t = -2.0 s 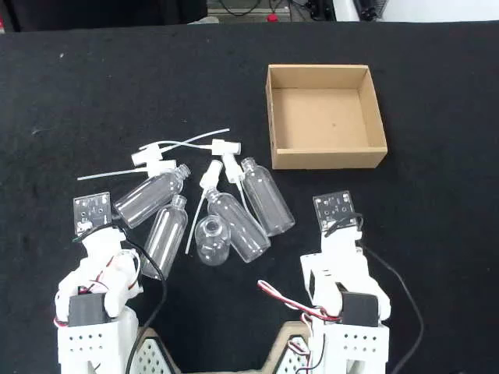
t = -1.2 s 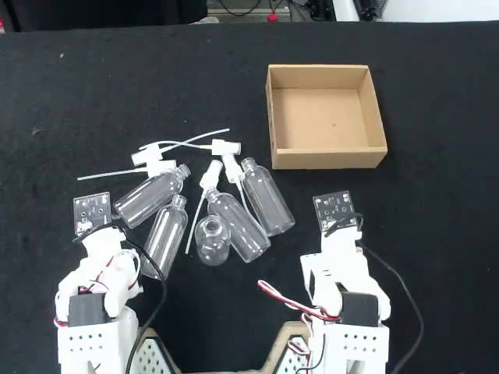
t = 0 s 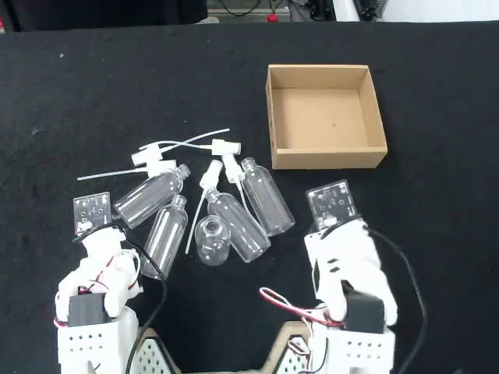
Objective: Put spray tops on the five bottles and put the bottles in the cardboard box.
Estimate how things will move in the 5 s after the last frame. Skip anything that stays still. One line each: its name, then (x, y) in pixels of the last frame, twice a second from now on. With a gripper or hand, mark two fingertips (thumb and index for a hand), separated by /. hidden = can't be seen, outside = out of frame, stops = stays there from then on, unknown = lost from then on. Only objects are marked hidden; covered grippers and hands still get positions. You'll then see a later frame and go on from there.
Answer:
clear plastic bottle: (212, 241) (212, 241) (212, 241) (212, 241) (215, 231) (215, 229) (212, 238) (223, 235) (288, 210) (339, 214) (345, 214)
right gripper: (315, 226)/(324, 224) (311, 196)/(323, 191) (253, 229)/(278, 210) (195, 263)/(233, 230) (196, 241)/(234, 215) (194, 231)/(233, 210) (189, 237)/(228, 217) (202, 233)/(236, 211) (264, 205)/(297, 181) (315, 207)/(349, 196) (321, 204)/(357, 196)

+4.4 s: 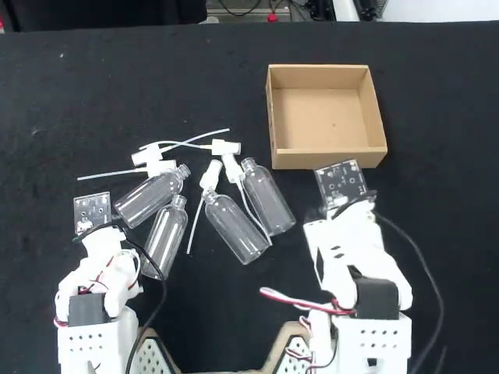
clear plastic bottle: (338, 213) (344, 214) (350, 214) stops
left gripper: (114, 251)/(120, 251) (111, 250)/(118, 249) (108, 248)/(115, 248) (75, 227)/(92, 222) (70, 188)/(100, 181) (76, 161)/(113, 157) (93, 159)/(123, 168) (94, 163)/(117, 181) (92, 161)/(110, 180) (90, 165)/(106, 185) (88, 167)/(101, 187)
right gripper: (313, 208)/(348, 196) (319, 205)/(355, 196) (325, 201)/(363, 196) (329, 199)/(368, 197) (327, 202)/(367, 198) stops

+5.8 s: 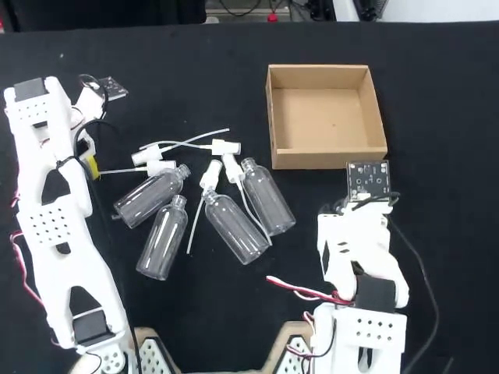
clear plastic bottle: (351, 217) (351, 217) (351, 217) (351, 217) (351, 217) (353, 217) (354, 217) (354, 217) (354, 217) (354, 217) (320, 166)
white spray top with tube: (136, 170) (136, 170) (101, 159) (48, 184) (37, 199) hidden hidden hidden hidden (43, 183) (119, 92)
white spray top with tube: (170, 147) (170, 147) (168, 118) (168, 112) stops
white spray top with tube: (202, 146) (202, 146) (206, 133) stops
left gripper: (86, 164)/(97, 180) (88, 168)/(96, 178) (56, 180)/(61, 186) (8, 211)/(13, 217) (8, 222)/(18, 230) (25, 203)/(44, 217) (42, 184)/(70, 205) (49, 173)/(75, 190) (54, 164)/(75, 174) (59, 154)/(75, 158) (115, 73)/(139, 75)
right gripper: (327, 204)/(366, 199) (327, 204)/(366, 199) (327, 204)/(366, 199) (327, 204)/(366, 199) (327, 204)/(367, 199) (328, 204)/(368, 199) (330, 204)/(369, 199) (330, 204)/(370, 199) (330, 204)/(370, 199) (330, 204)/(370, 199) (294, 157)/(336, 144)

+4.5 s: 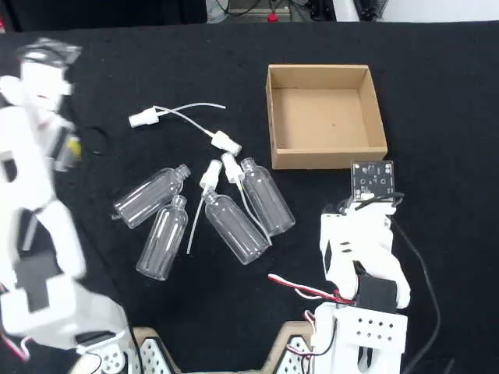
clear plastic bottle: (354, 217) (320, 166) (293, 148) (261, 173) (247, 186) stops
white spray top with tube: (43, 183) (119, 92) (184, 48) (195, 58) (220, 79) (237, 102) (240, 112) (246, 117) (252, 120) (256, 121) (255, 134)
left gripper: (59, 154)/(75, 158) (115, 73)/(139, 75) (168, 29)/(197, 30) (174, 41)/(206, 43) (202, 60)/(235, 68) (224, 81)/(255, 93) (229, 91)/(259, 105) (236, 96)/(266, 111) (244, 99)/(273, 114) (250, 100)/(278, 116) (238, 97)/(271, 113)
right gripper: (330, 204)/(370, 199) (294, 157)/(336, 144) (269, 141)/(310, 126) (236, 171)/(272, 148) (219, 186)/(252, 159) stops

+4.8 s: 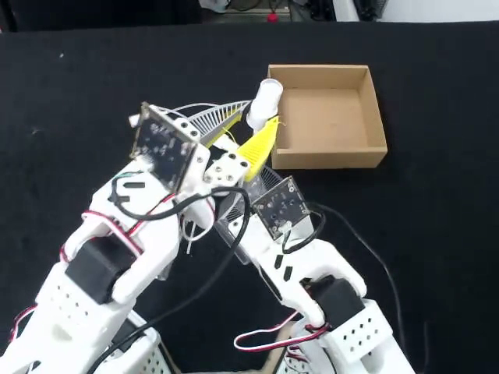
clear plastic bottle: (246, 187) (246, 191) (246, 195) (291, 152) (349, 98) (324, 81) (313, 75) (302, 74) (297, 75) (291, 81) (290, 83)
white spray top with tube: (257, 122) (251, 151) (245, 180) (292, 138) (352, 79) (327, 62) (317, 51) (305, 50) (301, 50) (294, 58) (293, 59)
left gripper: (251, 101)/(279, 117) (219, 90)/(258, 107) (187, 78)/(237, 96) (154, 59)/(204, 69) (119, 39)/(168, 38) stops
right gripper: (217, 187)/(249, 160) (217, 191)/(250, 163) (217, 194)/(252, 167) (265, 148)/(302, 130) (325, 89)/(364, 84) (302, 69)/(339, 65) (292, 57)/(328, 56) (281, 55)/(317, 54) (277, 56)/(314, 55) (272, 66)/(311, 62) (273, 72)/(315, 68)
human hand: outside outside outside outside outside (327, 372)/(321, 365) (295, 362)/(296, 350) (279, 353)/(282, 339) (275, 366)/(275, 349) (277, 366)/(276, 349) (293, 372)/(288, 362)

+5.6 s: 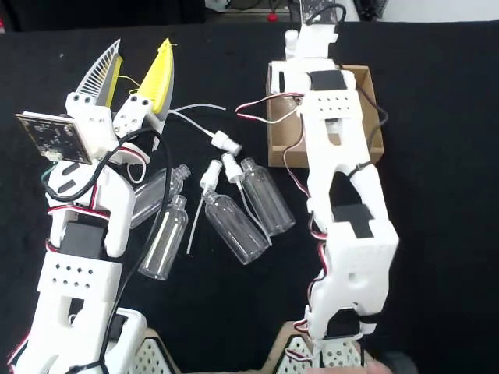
clear plastic bottle: (235, 227) (235, 227) (235, 227) (235, 227) (235, 227) (235, 227) (235, 227) (239, 226) (287, 218) (343, 227) (340, 243)
left gripper: (120, 39)/(168, 39) (120, 39)/(168, 39) (104, 37)/(152, 35) (93, 35)/(140, 31) (88, 34)/(136, 30) (74, 34)/(121, 28) stops
right gripper: (281, 86)/(327, 81) (297, 115)/(340, 106) (279, 153)/(317, 136) (241, 190)/(278, 167) (210, 220)/(246, 195) (205, 234)/(240, 208) (213, 237)/(246, 213) (222, 234)/(250, 213) (269, 221)/(300, 208) (326, 224)/(360, 221) (323, 242)/(356, 238)

